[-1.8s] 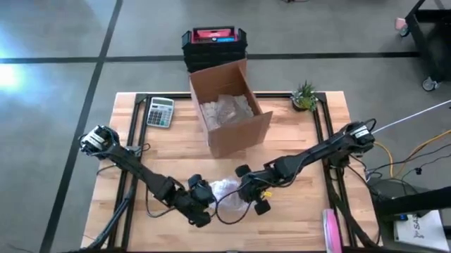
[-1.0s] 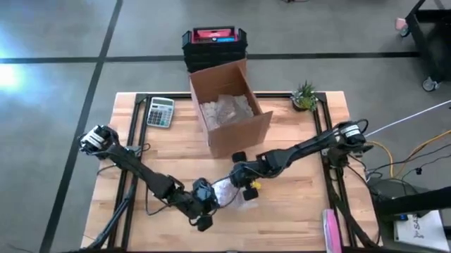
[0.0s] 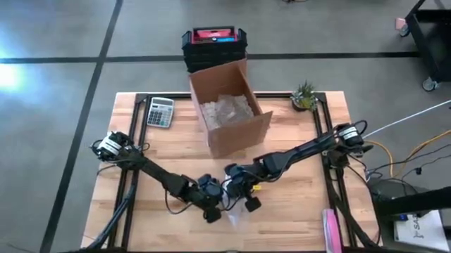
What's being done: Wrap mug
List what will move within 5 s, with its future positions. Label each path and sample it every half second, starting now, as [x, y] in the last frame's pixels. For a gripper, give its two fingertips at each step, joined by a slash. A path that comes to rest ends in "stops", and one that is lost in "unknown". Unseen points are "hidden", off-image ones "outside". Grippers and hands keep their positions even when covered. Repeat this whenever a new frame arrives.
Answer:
left gripper: [228, 201]/[226, 204] [217, 197]/[214, 207] [224, 193]/[223, 204] [227, 193]/[226, 204] [236, 191]/[234, 199] [236, 192]/[235, 197] [236, 190]/[235, 194] [235, 186]/[234, 191] [235, 186]/[234, 190] [238, 190]/[236, 194] [236, 191]/[235, 195]
right gripper: [224, 187]/[231, 196] [233, 182]/[240, 193] [233, 186]/[240, 197] [226, 191]/[232, 201] [229, 192]/[233, 199] [235, 189]/[238, 194] [235, 189]/[238, 194] [231, 192]/[234, 196] [229, 193]/[232, 197] stops

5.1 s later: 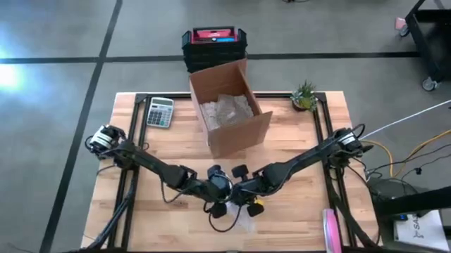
bubble wrap sheet: [237, 201] [237, 200] [238, 199] [238, 199] [239, 199] [238, 199] [235, 197] [235, 197] [233, 196] stops
left gripper: [235, 191]/[234, 195] [233, 193]/[232, 197] [232, 195]/[230, 199] [230, 197]/[229, 201] [231, 198]/[229, 202] [227, 193]/[225, 202] [223, 197]/[219, 210] [232, 201]/[227, 213] [231, 199]/[227, 211] [228, 196]/[224, 208] [225, 194]/[222, 206]
right gripper: [228, 195]/[230, 200] [228, 197]/[230, 202] [237, 193]/[240, 199] [246, 188]/[250, 197] [245, 187]/[250, 198] [242, 188]/[246, 194] [240, 191]/[243, 196] [240, 187]/[242, 192] [237, 187]/[240, 192] [234, 189]/[236, 194] [230, 192]/[232, 196]

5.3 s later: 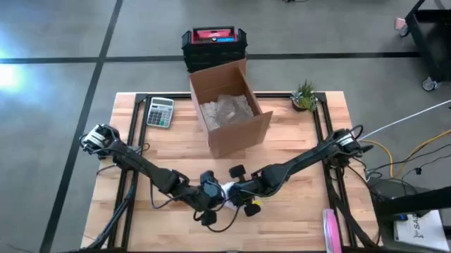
bubble wrap sheet: [230, 195] [231, 195] [232, 195] [232, 195] [232, 195] [234, 196] [237, 197] [240, 197] stops
left gripper: [225, 194]/[222, 206] [234, 192]/[231, 201] [235, 193]/[234, 197] [235, 193]/[234, 197] [235, 193]/[234, 197] [235, 193]/[234, 197] [235, 193]/[234, 197] [235, 193]/[234, 197] [235, 192]/[234, 197] [235, 190]/[234, 197] [237, 183]/[236, 194]
right gripper: [228, 195]/[230, 199] [228, 195]/[230, 199] [228, 195]/[230, 200] [229, 194]/[231, 198] [230, 192]/[232, 197] [231, 189]/[234, 196] [238, 183]/[242, 193] [252, 179]/[257, 191] [249, 182]/[254, 193] [247, 186]/[250, 194] [245, 187]/[248, 193]

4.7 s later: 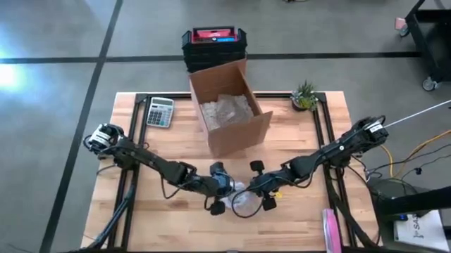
white mug: [237, 196] [239, 196] [239, 195] [238, 194] [236, 193] [236, 193] [236, 193] [235, 193] [237, 186] [229, 112] [221, 84]
bubble wrap sheet: [240, 198] [242, 199] [242, 198] [239, 196] [236, 194] [237, 194] [238, 193] [235, 193] [237, 186] [225, 111] [221, 86]
left gripper: [235, 185]/[234, 195] [239, 183]/[237, 193] [241, 186]/[239, 192] [240, 187]/[239, 192] [240, 188]/[238, 192] [239, 188]/[237, 193] [237, 189]/[236, 193] [236, 188]/[235, 193] [218, 184]/[217, 186] [202, 168]/[201, 170] [206, 164]/[206, 166]
right gripper: [246, 186]/[249, 195] [245, 187]/[247, 192] [243, 187]/[245, 192] [237, 192]/[239, 197] [230, 197]/[234, 202] [242, 189]/[246, 199] [254, 181]/[258, 195] [247, 185]/[250, 194] [252, 179]/[254, 183] [249, 112]/[249, 117] [233, 92]/[235, 96]

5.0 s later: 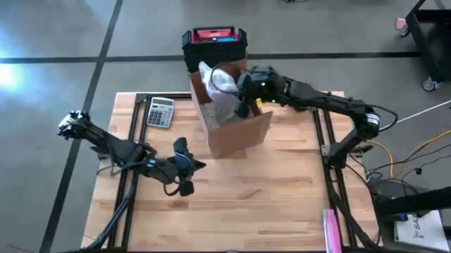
white mug: [221, 84] [218, 102] [225, 111] [228, 113] [229, 112] [228, 112] [216, 106] stops
bubble wrap sheet: [221, 86] [219, 103] [226, 112] [228, 114] [229, 113] [228, 112] [216, 105] stops
left gripper: [206, 164]/[206, 166] [210, 169]/[209, 171] [210, 169]/[209, 171] [210, 169]/[209, 171] [210, 169]/[210, 171] [211, 169]/[210, 171] [211, 169]/[210, 171] [208, 164]/[207, 167] [195, 157]/[195, 159] [193, 154]/[192, 156] [191, 151]/[190, 153]
right gripper: [233, 92]/[235, 96] [225, 104]/[228, 108] [224, 103]/[230, 113] [245, 111]/[250, 125] [260, 148]/[263, 158] [239, 162]/[240, 164] [213, 155]/[214, 158] [210, 154]/[211, 157] [252, 155]/[252, 157] [265, 154]/[266, 156] [279, 153]/[280, 155]

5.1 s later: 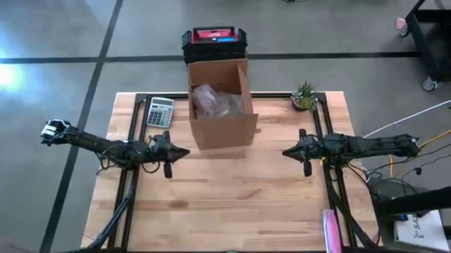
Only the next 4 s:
left gripper: [190, 150]/[190, 153] [184, 151]/[184, 153] [179, 151]/[178, 153] [179, 142]/[178, 144] [179, 140]/[178, 142] [180, 145]/[179, 147] [182, 149]/[181, 151] [184, 152]/[183, 154] [185, 153]/[184, 155]

